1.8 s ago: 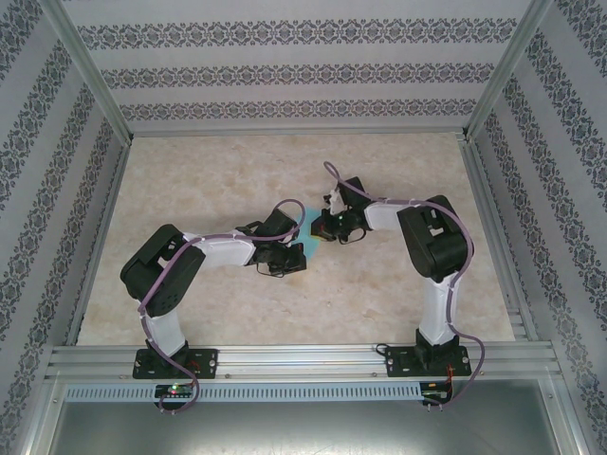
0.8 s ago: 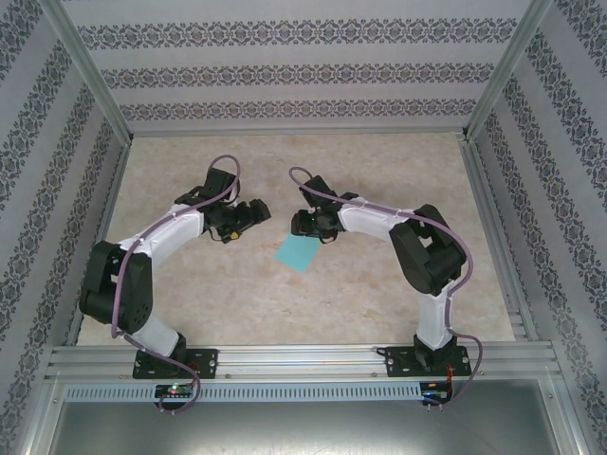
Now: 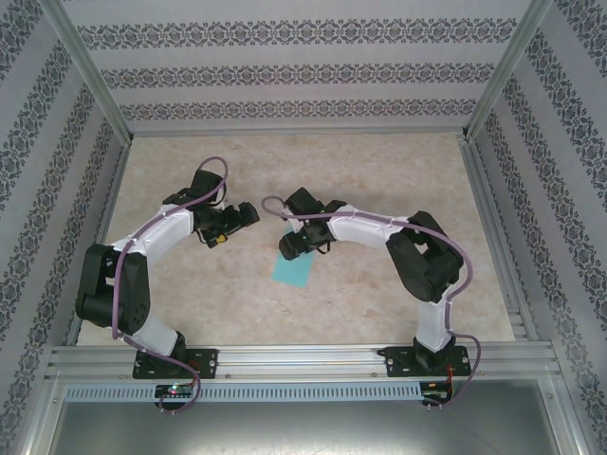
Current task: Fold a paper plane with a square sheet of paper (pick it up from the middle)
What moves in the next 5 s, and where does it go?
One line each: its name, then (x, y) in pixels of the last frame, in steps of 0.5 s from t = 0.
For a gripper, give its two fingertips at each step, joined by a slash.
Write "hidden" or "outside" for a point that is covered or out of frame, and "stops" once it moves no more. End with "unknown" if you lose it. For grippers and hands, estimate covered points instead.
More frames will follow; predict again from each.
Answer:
robot's left gripper: (228, 237)/(255, 222) (236, 249)/(262, 233) (244, 255)/(269, 239) (247, 256)/(272, 241) (256, 266)/(279, 252) (269, 272)/(282, 264) (260, 269)/(275, 258) (229, 263)/(249, 242) stops
robot's right gripper: (288, 252)/(305, 243) (295, 226)/(318, 227) (301, 229)/(317, 231) (299, 224)/(313, 225) (299, 227)/(311, 228) (301, 224)/(311, 226) (296, 229)/(313, 229) (278, 270)/(305, 257) stops

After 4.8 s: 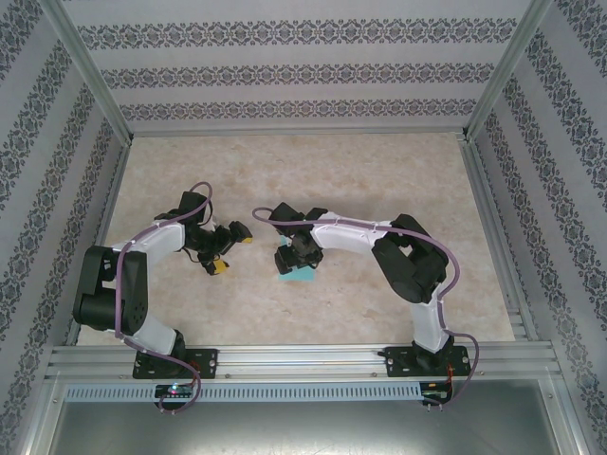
robot's left gripper: (229, 264)/(250, 242) (229, 265)/(251, 243) (230, 267)/(251, 244) (231, 267)/(252, 245) (231, 267)/(252, 245) (232, 267)/(253, 245) (264, 256)/(273, 248) (282, 259)/(282, 259) (283, 261)/(283, 260) (283, 261)/(283, 260) (292, 254)/(292, 253)
robot's right gripper: (287, 268)/(306, 262) (286, 271)/(306, 261) (287, 267)/(307, 261) (286, 268)/(307, 261) (286, 268)/(307, 260) (287, 268)/(307, 261) (290, 263)/(306, 260) (288, 261)/(302, 259) (285, 257)/(302, 256) (298, 250)/(307, 250) (298, 250)/(305, 250)

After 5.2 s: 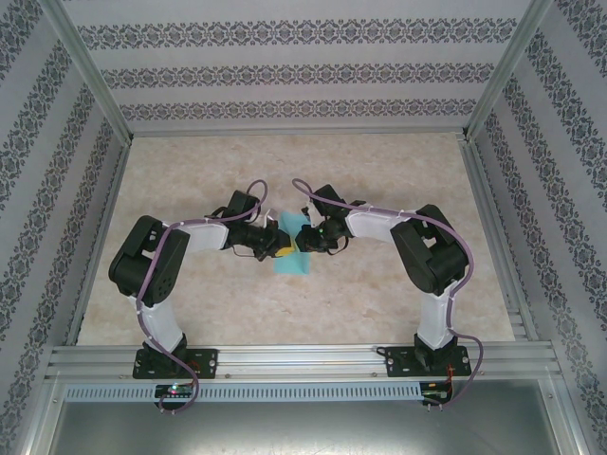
robot's right gripper: (299, 250)/(304, 250) (301, 249)/(304, 249) (308, 240)/(317, 243) (300, 249)/(305, 251) (306, 250)/(306, 250) (303, 248)/(303, 248) (305, 247)/(305, 247) (303, 245)/(303, 245) (304, 246)/(304, 246) (302, 245)/(307, 245) (301, 245)/(310, 246)

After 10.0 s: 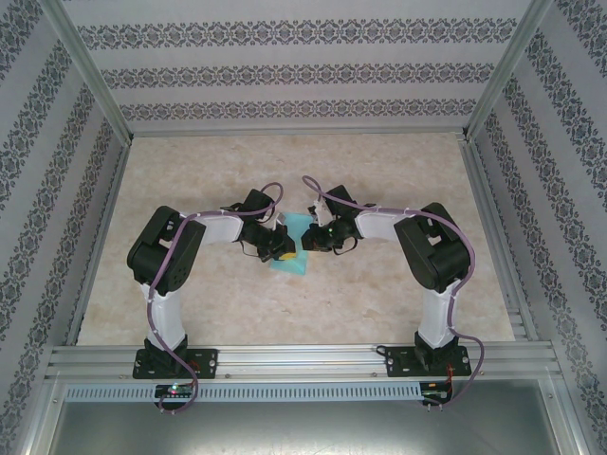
robot's right gripper: (303, 248)/(306, 248) (305, 248)/(310, 249) (297, 265)/(299, 266) (297, 268)/(298, 269) (297, 270)/(298, 270) (303, 281)/(303, 281) (311, 267)/(311, 267) (300, 264)/(300, 264) stops

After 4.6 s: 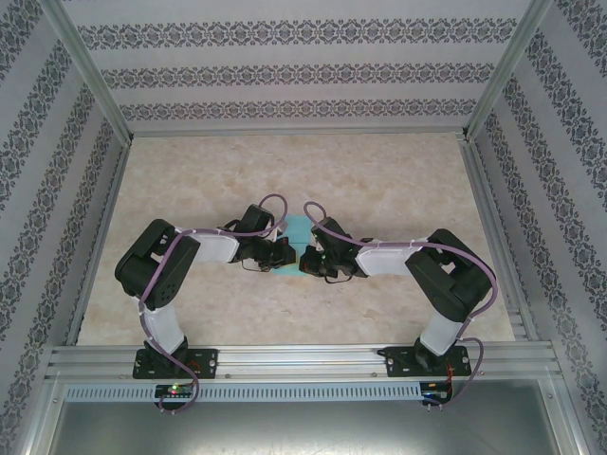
robot's left gripper: (296, 262)/(297, 262) (292, 254)/(292, 254) (270, 235)/(271, 234) (285, 247)/(285, 247) (286, 246)/(286, 246) (286, 247)/(286, 246) (284, 247)/(285, 247) (276, 240)/(288, 234) (245, 229)/(271, 217) (245, 244)/(270, 230) (258, 243)/(281, 227)
robot's right gripper: (302, 268)/(302, 268) (303, 268)/(303, 268) (304, 268)/(304, 268) (304, 268)/(304, 268) (308, 270)/(308, 270) (296, 262)/(296, 262) (309, 275)/(309, 275) (311, 240)/(319, 242) (294, 238)/(309, 240) (291, 241)/(303, 243) (298, 243)/(300, 243)

